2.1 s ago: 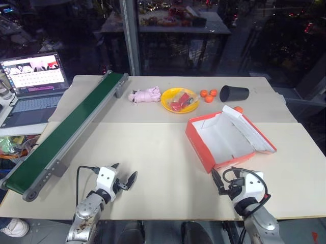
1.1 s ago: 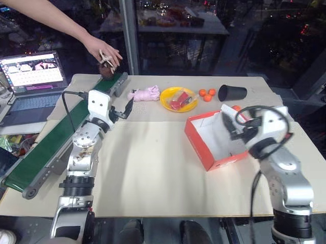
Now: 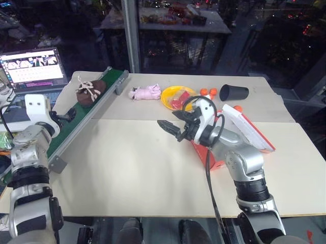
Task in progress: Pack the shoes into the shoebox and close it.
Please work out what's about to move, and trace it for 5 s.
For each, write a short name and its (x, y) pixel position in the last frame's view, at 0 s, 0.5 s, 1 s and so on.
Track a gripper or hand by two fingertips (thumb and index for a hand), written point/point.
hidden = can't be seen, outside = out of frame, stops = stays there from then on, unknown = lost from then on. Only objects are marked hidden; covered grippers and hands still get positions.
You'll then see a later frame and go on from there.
brown shoe with pale laces: (91, 93) (74, 107) (96, 92) (144, 60) (186, 45) (198, 62) (216, 100) (230, 131) (226, 136) (223, 137) (223, 137)
left gripper: (51, 107)/(74, 108) (49, 117)/(76, 121) (80, 99)/(102, 104) (129, 69)/(147, 74) (161, 63)/(181, 70) (164, 76)/(186, 81) (151, 90)/(171, 97) (141, 102)/(159, 109) (140, 103)/(158, 109) (127, 107)/(146, 113) (91, 117)/(112, 119)
right gripper: (157, 121)/(172, 112) (158, 122)/(173, 112) (160, 110)/(173, 105) (171, 81)/(179, 86) (210, 28)/(211, 44) (212, 48)/(215, 56) (224, 88)/(227, 89) (231, 120)/(235, 115) (222, 124)/(225, 117) (215, 122)/(212, 111) (175, 126)/(186, 111)

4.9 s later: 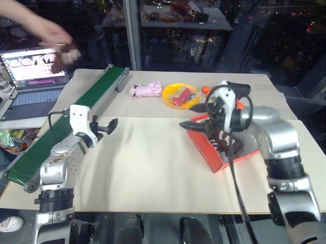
brown shoe with pale laces: (63, 58) (106, 71) (97, 82) (85, 94) (73, 105) (73, 109) (154, 69) (183, 86) (183, 79) (193, 74) (194, 73)
left gripper: (97, 116)/(118, 118) (68, 118)/(91, 119) (55, 109)/(77, 111) (55, 110)/(76, 114) (54, 115)/(73, 120) (60, 116)/(77, 121) (141, 72)/(154, 77) (172, 89)/(183, 94) (169, 83)/(179, 88) (178, 79)/(188, 83) (176, 78)/(187, 83)
right gripper: (179, 124)/(190, 108) (158, 135)/(172, 123) (142, 136)/(155, 123) (149, 139)/(163, 125) (158, 138)/(172, 126) (164, 137)/(178, 125) (174, 73)/(179, 83) (184, 65)/(187, 75) (192, 68)/(194, 77) (193, 77)/(196, 82) (196, 74)/(200, 78)
human hand: (58, 50)/(70, 46) (52, 48)/(61, 46) outside outside outside outside outside outside outside outside outside

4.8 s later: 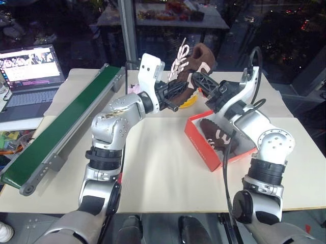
brown shoe with pale laces: (223, 137) (223, 137) (223, 137) (223, 137) (221, 145) (222, 148) (222, 148) (219, 146) (219, 144) (223, 144) (224, 144)
brown shoe with pale laces: (192, 74) (198, 72) (220, 94) (224, 128) (211, 150) (209, 154) (210, 153) (206, 149) (208, 152) (212, 153) (213, 154)
red shoebox with hinged lid: (225, 139) (225, 139) (225, 139) (225, 139) (224, 145) (223, 149) (222, 150) (219, 149) (218, 149) (222, 149) (223, 149)
left gripper: (177, 79)/(187, 84) (175, 77)/(187, 82) (153, 74)/(170, 78) (149, 77)/(167, 82) (149, 78)/(167, 83) (148, 78)/(166, 83) (146, 78)/(165, 83) (149, 80)/(167, 85) (154, 80)/(172, 85) (156, 80)/(174, 85) (157, 83)/(173, 90)
right gripper: (193, 74)/(196, 79) (201, 74)/(205, 75) (223, 91)/(228, 86) (225, 123)/(230, 119) (211, 147)/(215, 143) (208, 151)/(212, 145) (207, 150)/(210, 143) (200, 145)/(201, 136) (202, 148)/(202, 140) (210, 135)/(215, 128) (202, 141)/(208, 133)

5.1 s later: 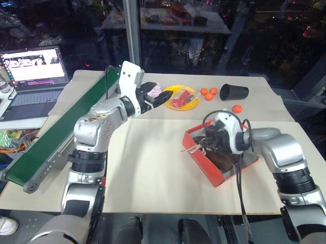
brown shoe with pale laces: (224, 144) (224, 144) (224, 144) (224, 144) (223, 143) (227, 144) (228, 144) (231, 144) (224, 140) (223, 137) (221, 135)
brown shoe with pale laces: (213, 154) (213, 154) (213, 154) (213, 154) (213, 154) (218, 155) (220, 155) (222, 156) (216, 153) (217, 150) (215, 147)
red shoebox with hinged lid: (223, 149) (223, 149) (223, 149) (223, 149) (223, 149) (226, 150) (227, 150) (229, 151) (223, 147) (224, 144) (221, 143)
left gripper: (157, 83)/(173, 91) (156, 107)/(167, 121) (156, 117)/(165, 134) (156, 118)/(164, 135) (156, 118)/(164, 136) (156, 119)/(164, 136) (161, 122)/(167, 140) (168, 128)/(172, 147) (171, 129)/(174, 148) (168, 129)/(170, 148) (167, 127)/(169, 147)
right gripper: (199, 143)/(205, 135) (204, 149)/(207, 143) (218, 132)/(222, 128) (198, 137)/(203, 133) (203, 150)/(206, 145) (214, 165)/(213, 159) (219, 152)/(222, 148) (267, 152)/(273, 150) (259, 164)/(264, 163) (259, 148)/(265, 147) (243, 141)/(249, 141)

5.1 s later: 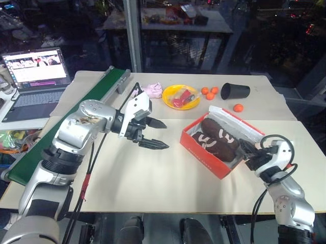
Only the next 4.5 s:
brown shoe with pale laces: (220, 135) (216, 133) (215, 133) (210, 131) (195, 131) (190, 131) (190, 131) (190, 131) hidden hidden
brown shoe with pale laces: (214, 147) (210, 145) (209, 145) (204, 143) (181, 136) (172, 134) (172, 134) (172, 134) hidden hidden
red shoebox with hinged lid: (221, 142) (217, 141) (216, 140) (212, 138) (198, 134) (191, 131) (187, 127) (181, 130) (182, 131) (182, 133)
left gripper: (167, 127)/(169, 147) (167, 127)/(169, 146) (165, 127)/(168, 146) (164, 127)/(167, 146) (165, 125)/(168, 145) (164, 124)/(167, 144) (158, 122)/(161, 142) (148, 120)/(152, 139) (149, 126)/(155, 144) (151, 131)/(158, 149)
right gripper: (239, 140)/(244, 140) (280, 151)/(285, 151) (260, 148)/(265, 147) (241, 143)/(246, 142) (219, 154)/(224, 154) (212, 150)/(217, 149) (212, 132)/(217, 127) (197, 115)/(205, 114) (205, 126)/(216, 122) (213, 137)/(227, 131)

